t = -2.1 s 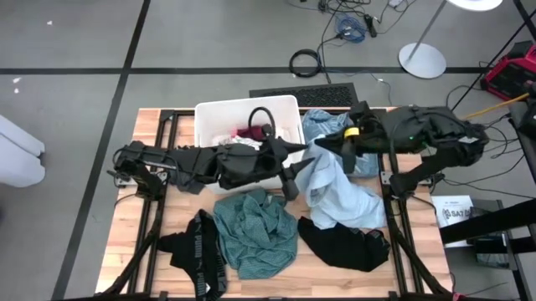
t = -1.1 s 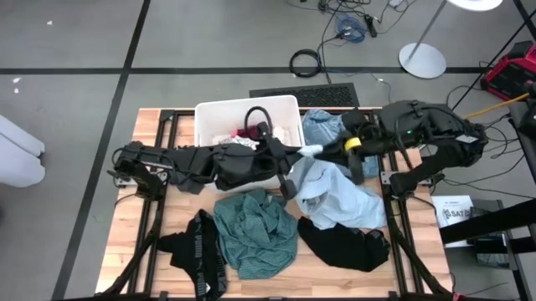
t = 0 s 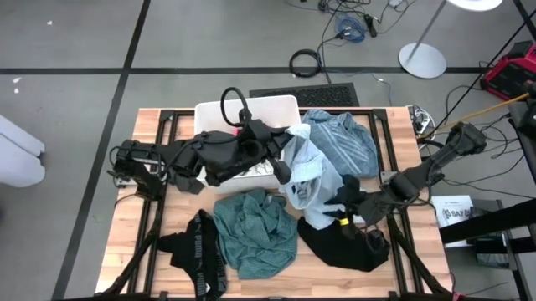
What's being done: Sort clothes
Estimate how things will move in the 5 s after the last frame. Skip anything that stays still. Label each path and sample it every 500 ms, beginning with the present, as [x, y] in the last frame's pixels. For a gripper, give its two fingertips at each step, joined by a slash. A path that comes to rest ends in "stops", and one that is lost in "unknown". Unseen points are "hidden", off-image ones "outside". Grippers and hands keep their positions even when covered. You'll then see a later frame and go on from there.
light blue shirt: [315, 179] [319, 177] [323, 176] [323, 178] [319, 187] [316, 196] [311, 202] [305, 207] [300, 211] [295, 215] [292, 220]
robot's left gripper: [296, 126]/[297, 126] [296, 128]/[296, 128] [297, 134]/[297, 134] [270, 119]/[270, 119] [243, 89]/[243, 90] [255, 164]/[254, 165] [262, 233]/[262, 233] [251, 209]/[251, 209] [252, 223]/[253, 223] [255, 229]/[260, 234] [259, 192]/[264, 198]
robot's right gripper: [324, 212]/[324, 204] [307, 201]/[308, 195] [336, 186]/[336, 186] [389, 104]/[389, 104] [441, 39]/[441, 39] [398, 118]/[398, 118] [391, 179]/[391, 179] [365, 167]/[365, 167] [340, 205]/[340, 205] [340, 214]/[342, 210] [353, 203]/[358, 199]

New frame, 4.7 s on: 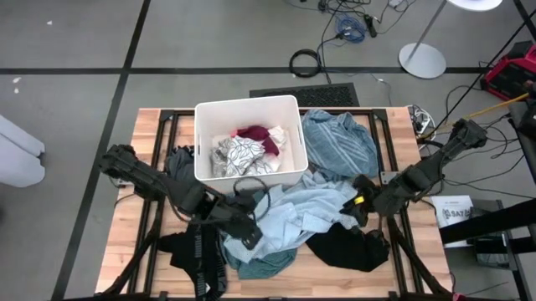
light blue shirt: [293, 216] [291, 223] [290, 229] [291, 227] [301, 223] [304, 222] [297, 227] stops
black underwear: [344, 244] [344, 244] [344, 244] [345, 244] [350, 244] [355, 241] [360, 236] stops
robot's left gripper: [254, 223]/[259, 229] [261, 179]/[266, 185] [263, 172]/[268, 178] [264, 170]/[269, 177] [264, 169]/[269, 176] [265, 169]/[270, 176] [264, 168]/[269, 175] [264, 164]/[269, 171] [264, 167]/[269, 175] [267, 166]/[271, 174] [270, 164]/[274, 172]
robot's right gripper: [341, 212]/[344, 206] [349, 202]/[354, 199] [333, 194]/[341, 191] [325, 194]/[328, 193] [353, 189]/[353, 189] [369, 144]/[369, 144] [311, 196]/[311, 196] [291, 235]/[290, 234] [292, 230]/[292, 223] [329, 210]/[333, 204] [314, 222]/[314, 204]

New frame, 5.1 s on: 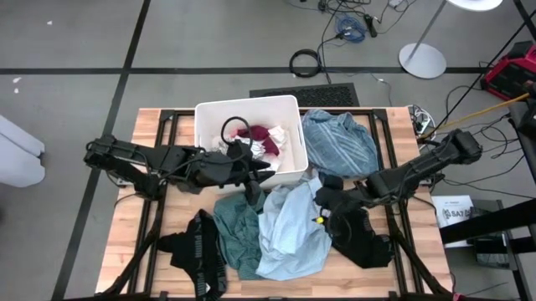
light blue shirt: [296, 229] [296, 229] [296, 228] [298, 217] [299, 205] [303, 186] [306, 179] [298, 173] [272, 140] [243, 129] [245, 142]
robot's left gripper: [270, 164]/[274, 172] [270, 164]/[275, 171] [270, 166]/[274, 173] [270, 166]/[274, 173] [270, 164]/[274, 171] [282, 169]/[284, 177] [286, 182]/[285, 192] [288, 171]/[290, 180] [217, 126]/[223, 133] [213, 133]/[219, 141] [212, 133]/[217, 141]
robot's right gripper: [313, 220]/[314, 202] [309, 211]/[310, 192] [305, 218]/[306, 203] [314, 204]/[314, 202] [311, 189]/[311, 188] [323, 170]/[322, 168] [323, 162]/[322, 160] [309, 151]/[308, 149] [284, 110]/[284, 108] [242, 95]/[243, 94] [245, 120]/[249, 115]

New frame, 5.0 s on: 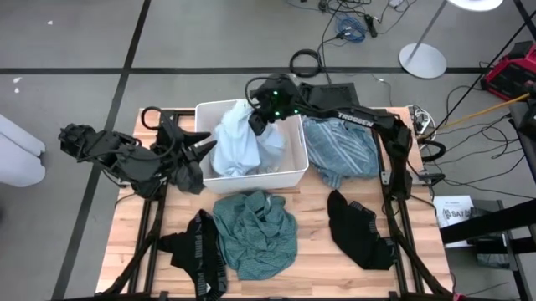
robot's left gripper: [212, 133]/[217, 141] [212, 135]/[218, 143] [212, 135]/[218, 143] [212, 135]/[218, 143] [212, 135]/[218, 143] [212, 135]/[218, 143] [212, 134]/[218, 142] [218, 130]/[226, 136] [242, 175]/[244, 185] [247, 180]/[251, 188] [262, 184]/[267, 190]
robot's right gripper: [245, 120]/[249, 115] [257, 120]/[263, 112] [260, 116]/[265, 107] [261, 117]/[266, 108] [260, 119]/[265, 110] [260, 118]/[265, 109] [269, 125]/[274, 115] [316, 158]/[324, 147] [312, 205]/[317, 193] [348, 164]/[357, 156] [355, 166]/[365, 159]

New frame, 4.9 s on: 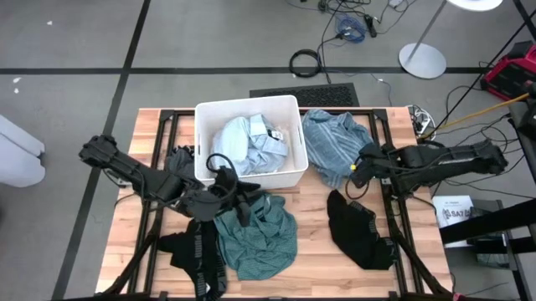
blue striped shirt: [338, 146] [338, 146] [338, 147] [337, 148] [339, 153] [332, 166] [324, 175] [326, 170] [329, 161] stops
robot's left gripper: [261, 186]/[265, 192] [268, 185]/[273, 191] [271, 194]/[275, 202] [271, 197]/[273, 207] [271, 189]/[274, 199] [275, 171]/[276, 182] [291, 185]/[292, 196] [290, 199]/[292, 209] [309, 205]/[311, 213] [320, 206]/[324, 211] [320, 191]/[327, 200]
robot's right gripper: [354, 167]/[364, 159] [352, 160]/[362, 154] [340, 168]/[349, 164] [332, 169]/[332, 169] [353, 120]/[353, 120] [330, 131]/[330, 131] [311, 140]/[311, 140] [330, 119]/[330, 119] [346, 100]/[346, 100] [349, 108]/[349, 108] [350, 110]/[350, 110]

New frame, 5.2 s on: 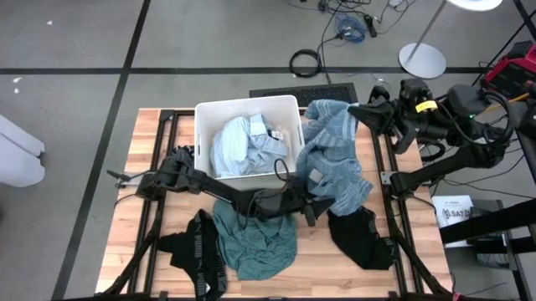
blue striped shirt: [332, 161] [332, 156] [339, 150] [307, 150] [286, 162] [308, 212] [305, 222] [301, 226] [303, 229] [301, 231] [300, 232]
robot's left gripper: [328, 190]/[334, 201] [335, 189]/[338, 197] [330, 190]/[330, 190] [258, 151]/[258, 152] [202, 145]/[202, 145] [249, 236]/[249, 236] [272, 238]/[272, 239] [268, 251]/[268, 252] [267, 254]/[267, 254] [265, 242]/[265, 243] [264, 232]/[264, 232]
robot's right gripper: [349, 109]/[349, 109] [349, 100]/[349, 100] [370, 88]/[370, 88] [408, 77]/[408, 77] [431, 118]/[431, 118] [399, 182]/[399, 182] [368, 180]/[368, 180] [352, 183]/[352, 183] [351, 221]/[351, 221] [329, 211]/[329, 211] [322, 201]/[322, 201]

